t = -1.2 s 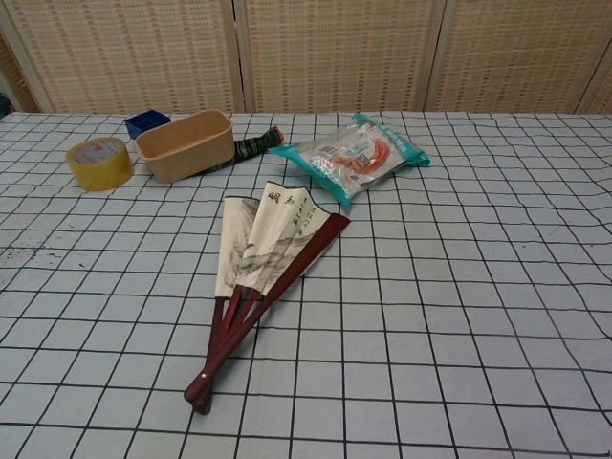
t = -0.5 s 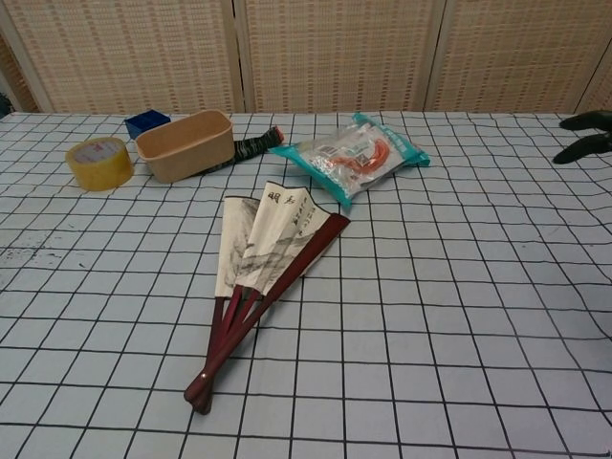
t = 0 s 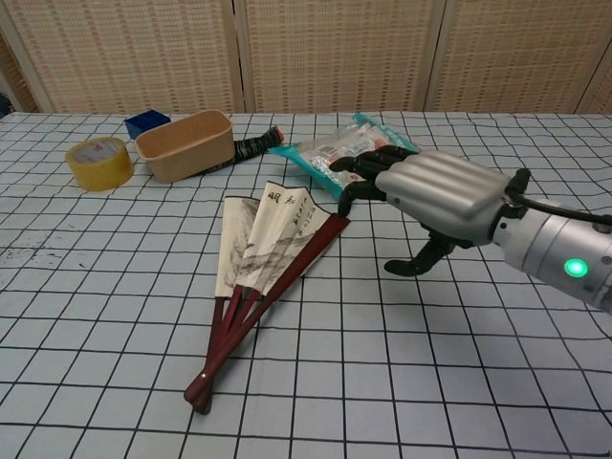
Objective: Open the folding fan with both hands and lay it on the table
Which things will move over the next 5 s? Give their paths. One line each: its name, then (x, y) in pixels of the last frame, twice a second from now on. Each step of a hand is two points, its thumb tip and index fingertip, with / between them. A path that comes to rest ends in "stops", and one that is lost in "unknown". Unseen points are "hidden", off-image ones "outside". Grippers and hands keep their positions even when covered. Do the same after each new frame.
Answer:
paper folding fan with dark red ribs: (260, 273) (260, 273) (260, 272) (251, 266) (228, 241) (180, 167) (161, 136) (164, 124) (196, 110) (210, 102) (228, 139)
right robot hand: (385, 267)/(342, 216) (336, 281)/(305, 245) (294, 293)/(272, 267) (278, 270)/(274, 262) (258, 229)/(255, 220) (233, 145)/(234, 126) (193, 104)/(197, 83) (201, 79)/(203, 58) (251, 45)/(250, 25) (299, 26)/(301, 0) (342, 85)/(340, 63)
left robot hand: outside outside outside outside outside outside (113, 192)/(114, 187) (111, 169)/(97, 165) (72, 152)/(61, 142) (36, 129)/(23, 117) (27, 151)/(24, 132)

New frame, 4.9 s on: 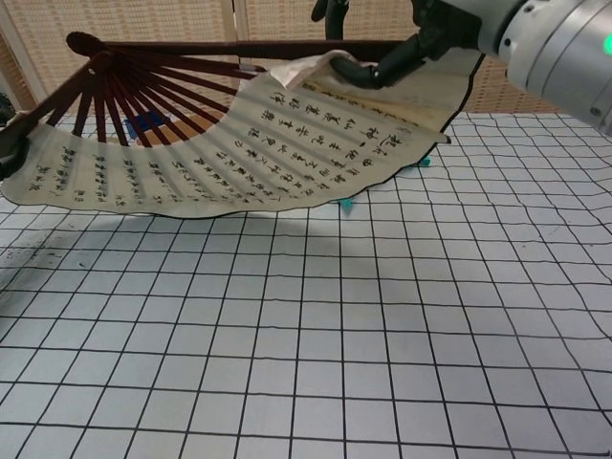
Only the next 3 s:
paper folding fan with dark red ribs: (228, 126) (231, 189) (168, 254) (145, 304) (77, 290) (39, 289) (38, 296)
right robot hand: (332, 63)/(334, 41) (384, 175)/(364, 148) (414, 261)/(338, 171) (446, 292)/(362, 208) (486, 270)/(403, 181) (530, 271)/(444, 177) (586, 254)/(517, 155)
left robot hand: (26, 142)/(17, 124) (33, 188)/(52, 164) (11, 254)/(28, 205) (0, 279)/(47, 230) outside outside outside

